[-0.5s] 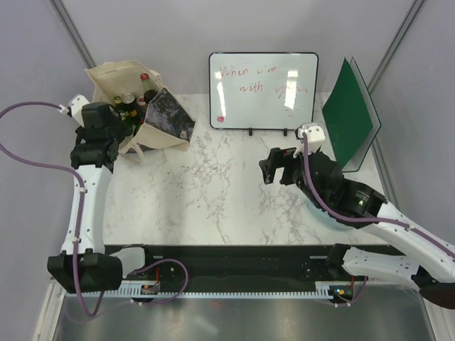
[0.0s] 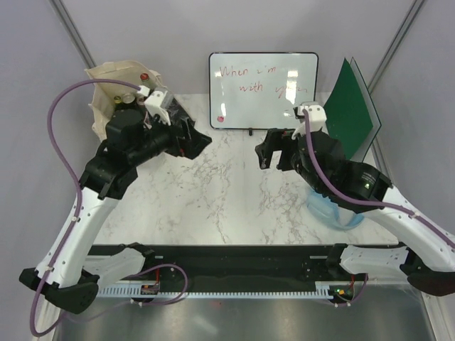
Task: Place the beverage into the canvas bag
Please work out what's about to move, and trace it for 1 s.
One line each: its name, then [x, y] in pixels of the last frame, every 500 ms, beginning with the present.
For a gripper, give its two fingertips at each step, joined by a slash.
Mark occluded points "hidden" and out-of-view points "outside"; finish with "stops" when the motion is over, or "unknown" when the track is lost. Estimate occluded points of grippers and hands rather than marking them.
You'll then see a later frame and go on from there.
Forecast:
robot's left gripper: [187, 131]/[209, 137] [186, 139]/[206, 149] [184, 141]/[204, 152]
robot's right gripper: [258, 147]/[287, 143] [270, 143]/[299, 142] [270, 144]/[299, 143]

